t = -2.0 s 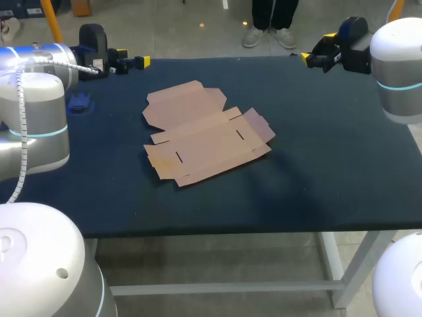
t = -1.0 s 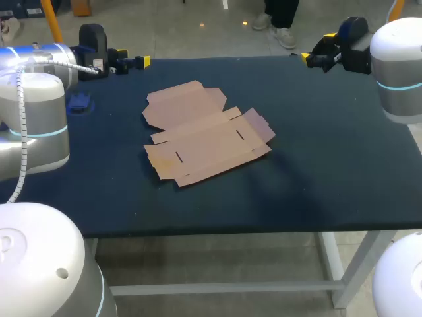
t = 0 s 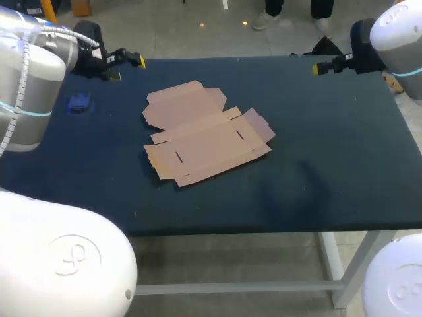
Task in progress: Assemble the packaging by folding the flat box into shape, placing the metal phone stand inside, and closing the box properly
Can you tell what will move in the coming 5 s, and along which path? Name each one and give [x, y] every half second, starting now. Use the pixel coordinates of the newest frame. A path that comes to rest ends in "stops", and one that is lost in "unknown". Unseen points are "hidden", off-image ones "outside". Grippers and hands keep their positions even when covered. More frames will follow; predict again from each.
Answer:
brown cardboard box: [206, 136] [206, 136] [206, 136] [206, 136] [206, 136] [206, 136] [206, 136] [205, 136] [204, 136] [205, 139] [205, 145]
robot's left gripper: [127, 69] [127, 73] [129, 75] [131, 85] [128, 97] [127, 104] [130, 111] [129, 112] [129, 113] stops
robot's right gripper: [331, 68] [333, 73] [332, 72] [320, 86] [295, 98] [279, 108] [270, 117] [264, 124] [261, 124] [264, 131] [268, 143]

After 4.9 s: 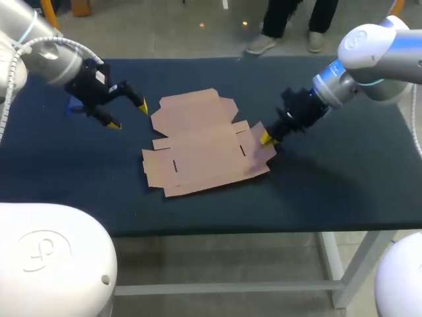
robot's right gripper: [267, 141] [272, 142] [269, 138] [264, 139] [268, 141] [267, 146] [267, 151] [268, 153] [278, 146] [276, 149] [289, 134]

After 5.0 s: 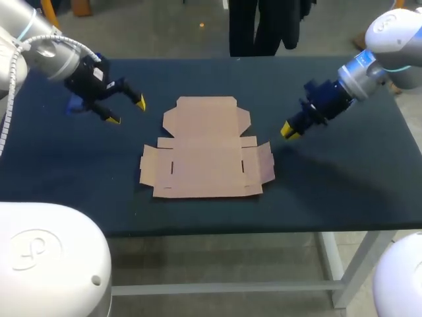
robot's left gripper: [127, 112] [127, 113] [129, 118] [132, 122] [137, 131] [137, 133] [140, 132] [145, 132] [145, 134] [149, 137] [150, 138]
robot's right gripper: [289, 134] [296, 121] [295, 123] [295, 126] [285, 134] [284, 136] [281, 138] [269, 134] [265, 135] stops

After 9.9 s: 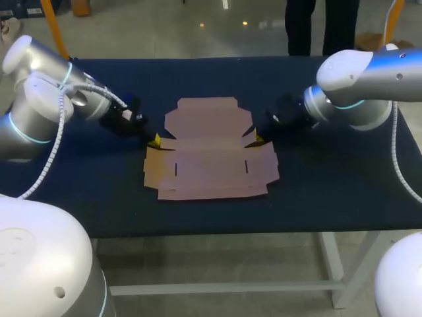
robot's left gripper: [156, 141] [158, 141] [161, 142] [165, 141] [165, 140] [166, 140] [168, 141] [170, 141] [174, 142] stops
robot's right gripper: [256, 139] [255, 137] [253, 137] [254, 137] [251, 138] [248, 137] stops

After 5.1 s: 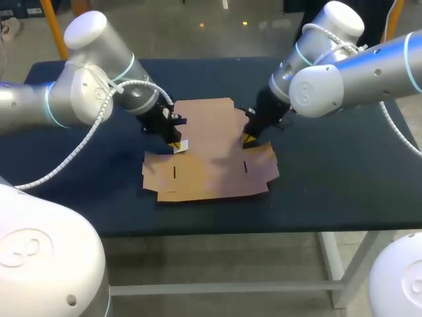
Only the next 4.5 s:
robot's left gripper: [177, 143] [178, 143] [179, 144] [179, 145] [180, 145] [180, 145] [179, 144] [177, 146] [177, 146] [170, 138]
robot's right gripper: [249, 139] [248, 139] [245, 139] [243, 139] [243, 138] [241, 141] [237, 143] [233, 145] [233, 144] [238, 138]

